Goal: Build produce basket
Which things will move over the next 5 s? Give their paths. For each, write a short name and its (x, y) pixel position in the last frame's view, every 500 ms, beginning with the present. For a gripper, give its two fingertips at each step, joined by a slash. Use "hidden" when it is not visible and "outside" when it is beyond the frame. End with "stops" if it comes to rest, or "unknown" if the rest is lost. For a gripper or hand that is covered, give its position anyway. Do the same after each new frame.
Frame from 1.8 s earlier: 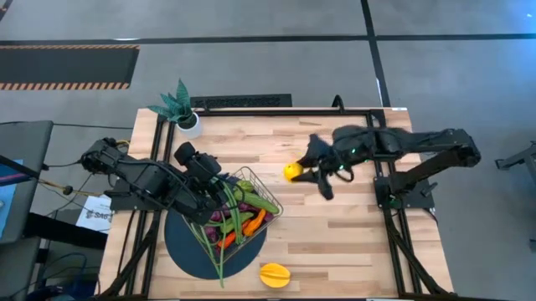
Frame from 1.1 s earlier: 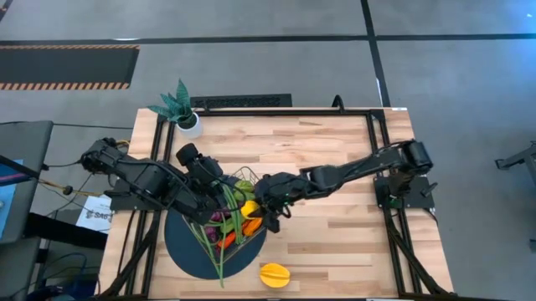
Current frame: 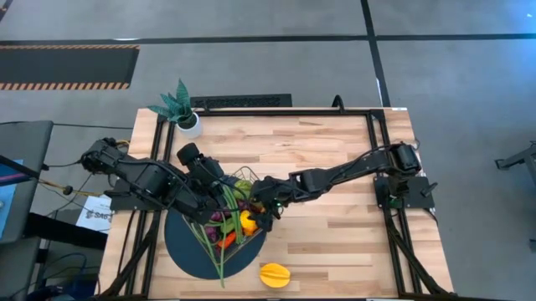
robot's left gripper: (218, 162)/(227, 177) (218, 163)/(226, 178) (218, 167)/(225, 182) (217, 172)/(224, 187) (217, 173)/(224, 188) stops
robot's right gripper: (248, 219)/(252, 203) (262, 220)/(265, 203) (290, 245)/(294, 227) (294, 279)/(301, 260) (282, 281)/(289, 262) (274, 279)/(280, 260) (277, 280)/(281, 261) (277, 282)/(282, 264) (278, 282)/(282, 263) (279, 280)/(284, 263) (279, 270)/(280, 269)

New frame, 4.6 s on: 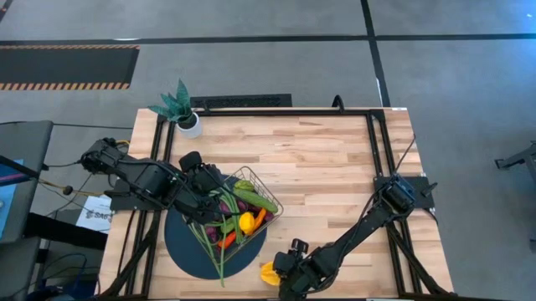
yellow starfruit: (276, 273) (274, 267) (287, 252) (288, 187) (239, 180) (230, 227) stops
robot's left gripper: (216, 176)/(222, 192) (216, 177)/(223, 192) (216, 177)/(222, 192) (213, 183)/(216, 199) (194, 164)/(199, 181) (187, 165)/(193, 180) (187, 167)/(193, 181) (187, 167)/(193, 181) (186, 173)/(191, 188) (189, 188)/(190, 191) (180, 156)/(180, 156)
robot's right gripper: (279, 279)/(283, 264) (280, 270)/(280, 269) (298, 263)/(298, 263) (307, 179)/(307, 179) (249, 178)/(249, 178) (234, 231)/(234, 231) (237, 224)/(237, 224) (236, 227)/(236, 220) (258, 211)/(259, 201) (342, 178)/(342, 177) (379, 184)/(379, 184)

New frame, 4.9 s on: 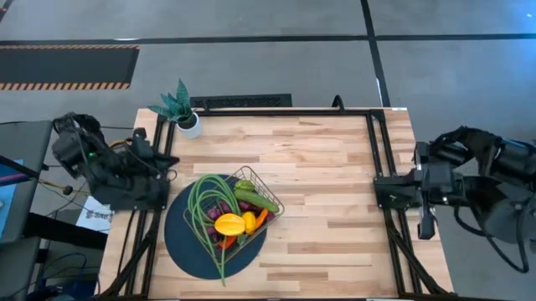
robot's left gripper: (181, 162)/(181, 162) (184, 156)/(184, 156) (180, 148)/(180, 148) (180, 147)/(180, 147) (183, 159)/(183, 159) (170, 134)/(170, 134) (162, 172)/(162, 172) (171, 205)/(171, 205) (190, 199)/(190, 199) (181, 174)/(181, 174) (170, 186)/(170, 186)
robot's right gripper: (376, 184)/(376, 184) (397, 142)/(397, 142) (392, 132)/(392, 132) (367, 177)/(367, 177) (376, 176)/(376, 176) (370, 173)/(370, 173) (347, 174)/(347, 174) (332, 179)/(332, 179) (327, 171)/(327, 171) (332, 146)/(332, 146) (329, 145)/(329, 145)

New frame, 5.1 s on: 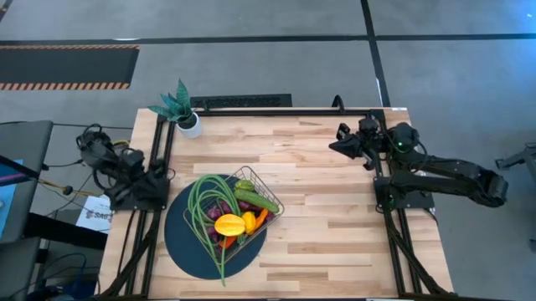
robot's left gripper: (166, 194)/(166, 194) (180, 215)/(180, 215) (196, 195)/(196, 195) (199, 186)/(199, 186) (201, 180)/(201, 180) (201, 181)/(201, 181) (205, 180)/(205, 180) (206, 179)/(206, 179) (205, 174)/(205, 174) stops
robot's right gripper: (331, 145)/(331, 145) (329, 147)/(329, 147) (325, 157)/(325, 156) (340, 160)/(340, 160) (343, 161)/(343, 161) (343, 179)/(343, 179) (337, 181)/(337, 181) (336, 175)/(336, 175) stops

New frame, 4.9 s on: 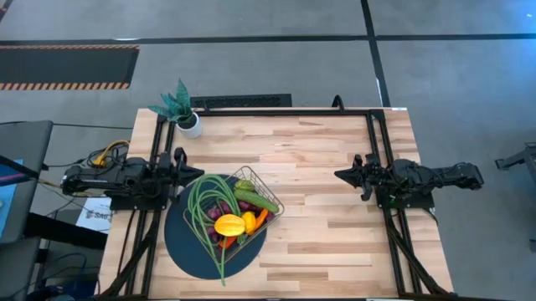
robot's left gripper: (205, 174)/(205, 174) (205, 167)/(205, 167) (205, 163)/(205, 163) (203, 158)/(203, 158) (206, 169)/(206, 169) stops

